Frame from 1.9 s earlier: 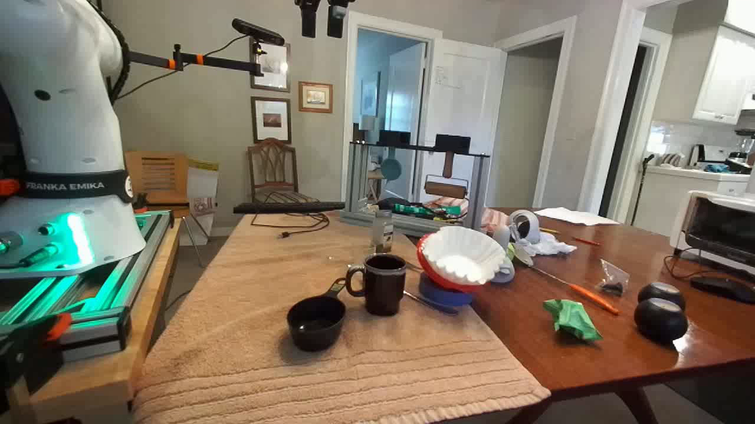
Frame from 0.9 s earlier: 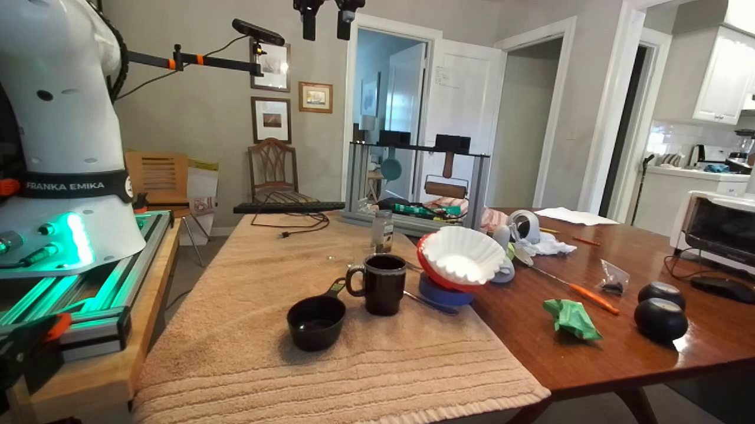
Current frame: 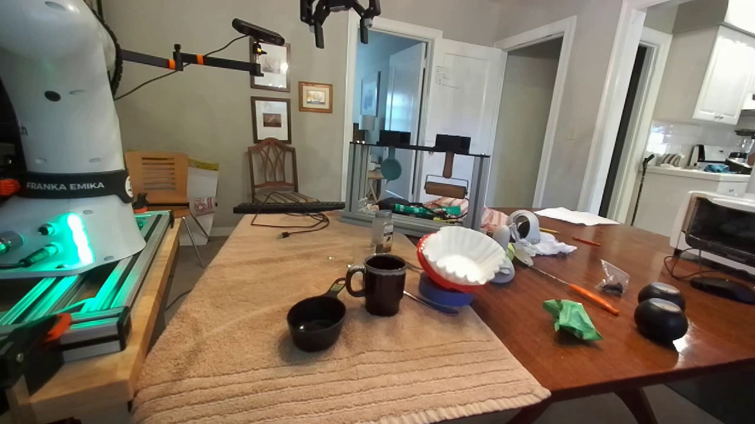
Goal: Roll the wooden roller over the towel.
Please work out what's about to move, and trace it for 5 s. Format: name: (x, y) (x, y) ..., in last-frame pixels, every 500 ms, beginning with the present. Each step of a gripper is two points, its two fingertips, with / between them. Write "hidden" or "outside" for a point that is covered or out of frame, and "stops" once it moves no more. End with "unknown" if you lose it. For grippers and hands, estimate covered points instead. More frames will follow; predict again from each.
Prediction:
gripper: (364, 43)/(323, 48) (371, 46)/(330, 51) (391, 68)/(358, 72) (402, 85)/(369, 82) (403, 88)/(371, 82) (405, 105)/(376, 98) (432, 115)/(404, 113) (448, 120)/(420, 121) (456, 129)/(428, 128) (463, 133)/(434, 133) (470, 134)/(440, 134)

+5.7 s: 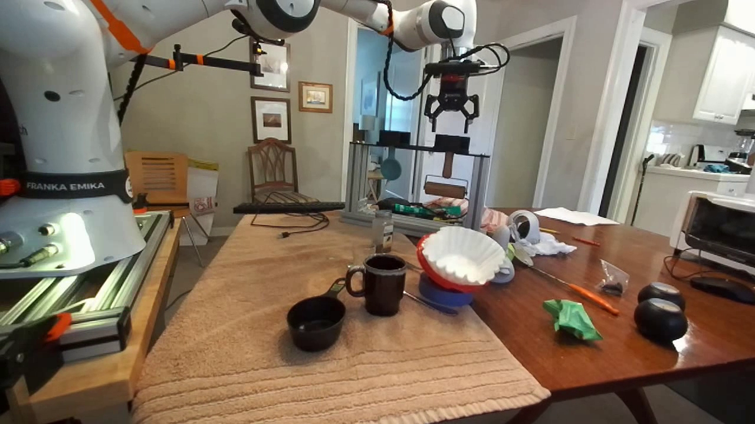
wooden roller with black mount: (447, 167) (447, 167) (447, 167) (447, 167) (447, 167) (448, 161) (449, 151) (448, 156) (447, 160) (446, 164) (444, 146)
gripper: (465, 133)/(436, 132) (463, 133)/(433, 131) (462, 138)/(432, 136) (461, 140)/(432, 138) (460, 141)/(442, 140) (459, 141)/(445, 140) (460, 124)/(445, 124) (459, 128)/(444, 128) (458, 138)/(443, 138) (458, 138)/(443, 137) (457, 118)/(442, 117)

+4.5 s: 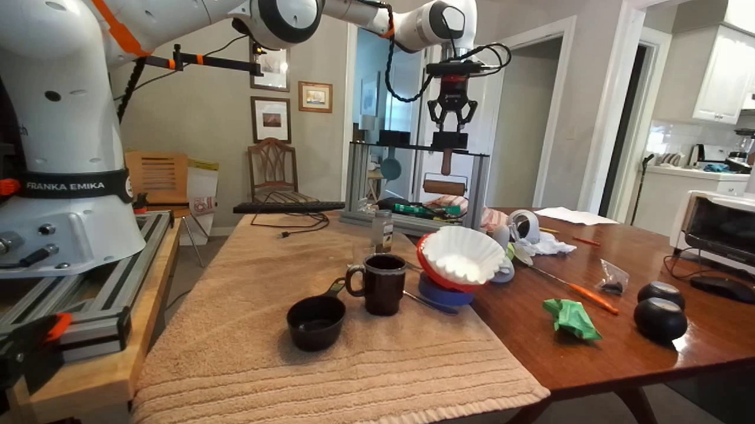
wooden roller with black mount: (446, 165) (445, 147) (441, 130) (443, 129) (456, 127) (477, 104) (471, 102) (466, 100) (448, 104) (419, 111) (410, 126)
gripper: (458, 138)/(443, 138) (457, 119)/(442, 119) (455, 96)/(440, 98) (453, 99)/(438, 101) (473, 99)/(459, 99) (496, 62)/(484, 64) (510, 55)/(499, 58) (494, 58)/(484, 61) (461, 59)/(449, 62) (427, 70)/(416, 71) (425, 83)/(414, 83)

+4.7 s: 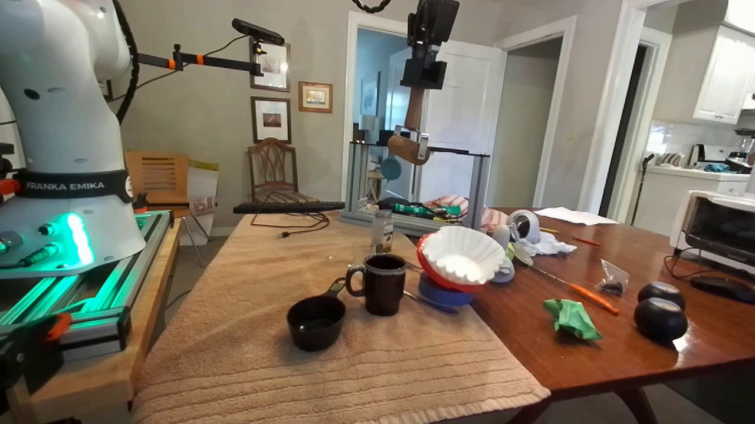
wooden roller with black mount: (415, 112) (408, 133) (368, 151) (340, 164) (326, 186) (322, 204) (324, 214) (322, 219) (318, 224) stops
gripper: (428, 70)/(417, 72) (421, 92)/(409, 91) (386, 105)/(377, 102) (356, 128)/(348, 122) (344, 153)/(336, 147) (334, 178)/(325, 170) (333, 181)/(325, 175) (325, 188)/(319, 183) (324, 189)/(319, 184) (320, 192)/(315, 188) (320, 191)/(312, 188)

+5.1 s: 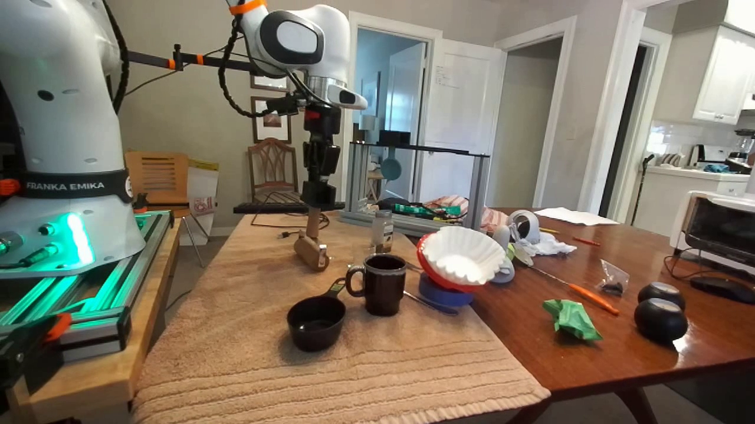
wooden roller with black mount: (315, 226) (331, 224) (341, 220) (337, 222) (332, 223) (318, 229) (301, 235) (310, 228) (329, 218) (341, 215) (324, 222)
gripper: (321, 192)/(313, 189) (340, 193)/(329, 189) (351, 191)/(338, 187) (354, 189)/(340, 185) (350, 191)/(336, 187) (332, 200)/(319, 195) (321, 204)/(310, 199) (324, 196)/(313, 193) (341, 187)/(329, 185) (353, 186)/(340, 184) (344, 193)/(330, 189)

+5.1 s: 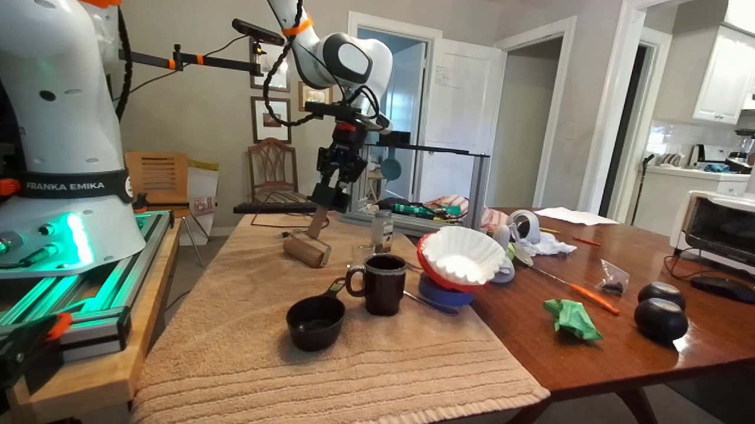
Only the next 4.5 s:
wooden roller with black mount: (317, 225) (282, 239) (283, 239) (293, 230) (305, 218) (320, 201) (343, 157) (356, 133) (364, 132) (392, 127)
gripper: (336, 197)/(324, 192) (306, 210)/(296, 203) (306, 208)/(295, 203) (330, 198)/(317, 194) (341, 192)/(327, 188) (331, 171)/(318, 168) (352, 122)/(337, 123) (365, 100)/(349, 101) (368, 101)/(352, 103) (401, 94)/(384, 96)

